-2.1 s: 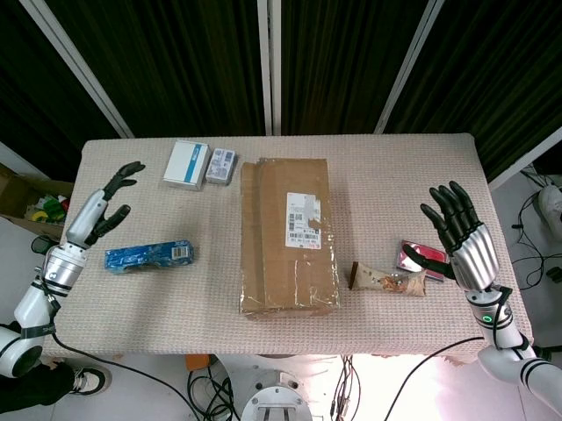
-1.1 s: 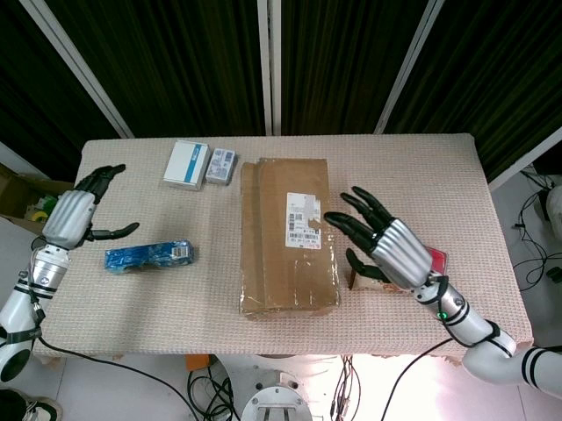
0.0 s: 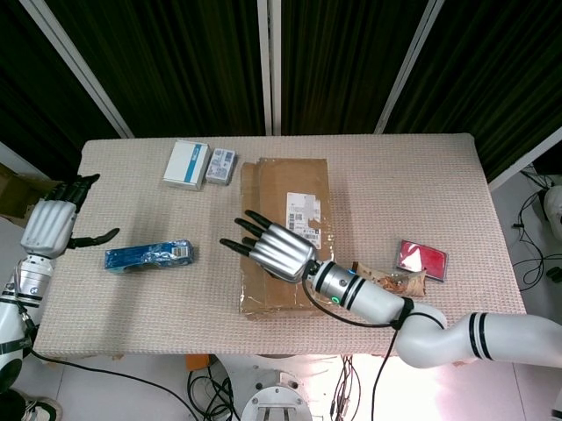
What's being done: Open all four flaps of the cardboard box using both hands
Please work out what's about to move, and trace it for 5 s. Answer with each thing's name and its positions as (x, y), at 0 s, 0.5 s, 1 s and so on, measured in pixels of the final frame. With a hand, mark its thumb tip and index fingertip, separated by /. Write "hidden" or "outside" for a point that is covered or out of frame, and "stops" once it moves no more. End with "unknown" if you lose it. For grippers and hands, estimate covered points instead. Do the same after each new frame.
brown cardboard box: (288, 238) (290, 237) (295, 235) (293, 236) (310, 234) (315, 239) (313, 239) (313, 239) (313, 239) (312, 239) (308, 237)
left robot hand: (119, 230)/(99, 175) (119, 230)/(100, 176) (123, 230)/(105, 177) (133, 232)/(118, 179) (140, 233)/(126, 181) (152, 236)/(140, 182) (208, 255)/(214, 193) (307, 287)/(340, 225) (336, 287)/(368, 234) (324, 285)/(355, 234) (317, 282)/(350, 228)
right robot hand: (258, 263)/(220, 240) (266, 260)/(228, 233) (292, 250)/(250, 212) (331, 238)/(291, 195) (370, 233)/(330, 197) (415, 222)/(377, 186) (445, 211)/(420, 165) (482, 212)/(470, 160) (486, 212)/(474, 162) (483, 210)/(469, 160) (480, 210)/(467, 161)

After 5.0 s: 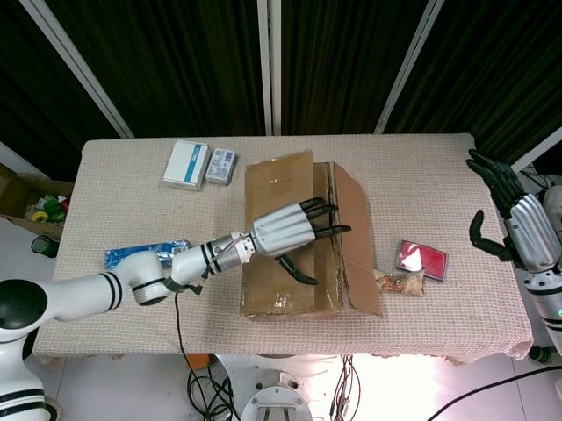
brown cardboard box: (308, 237) (301, 235) (272, 236) (258, 238) (260, 238) (260, 238) (260, 237) (260, 235) (263, 231) (266, 224) (261, 233)
left robot hand: (317, 282)/(350, 228) (279, 261)/(307, 200) (221, 234)/(247, 176) (174, 215)/(202, 161) (190, 230)/(207, 167) (247, 248)/(264, 186) (271, 237)/(289, 178) (273, 210)/(298, 151) (283, 145)/(306, 92) (289, 136)/(311, 83) (288, 141)/(308, 83)
right robot hand: (480, 210)/(467, 161) (464, 218)/(447, 169) (452, 221)/(434, 174) (443, 222)/(424, 177) (438, 223)/(419, 179) (445, 221)/(427, 176) (456, 218)/(439, 172) (466, 216)/(451, 170) (467, 216)/(452, 169) (472, 218)/(457, 171) (472, 220)/(457, 173)

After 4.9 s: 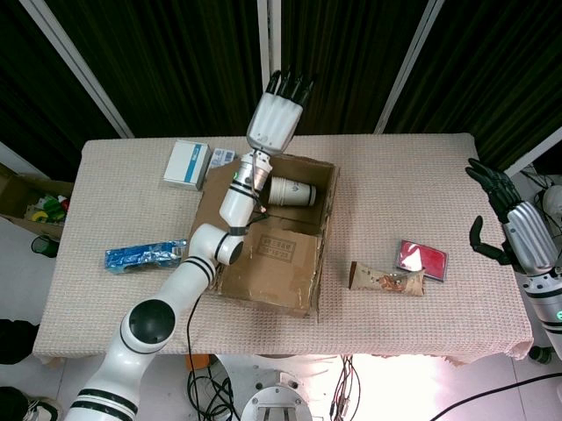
left robot hand: (289, 138)/(313, 82) (284, 153)/(286, 89) (145, 186)/(123, 126) (118, 199)/(90, 144) (112, 201)/(87, 144) (107, 201)/(79, 147) (112, 201)/(88, 144) (116, 200)/(90, 144) (117, 200)/(94, 143) (116, 201)/(95, 142) (110, 213)/(89, 155)
right robot hand: (479, 217)/(466, 169) (443, 232)/(421, 189) (379, 237)/(357, 196) (329, 253)/(316, 198) (296, 262)/(286, 206) (283, 266)/(275, 212) (274, 277)/(263, 217) (264, 304)/(240, 233) (258, 333)/(225, 258) (260, 351)/(223, 278) (307, 320)/(276, 252)

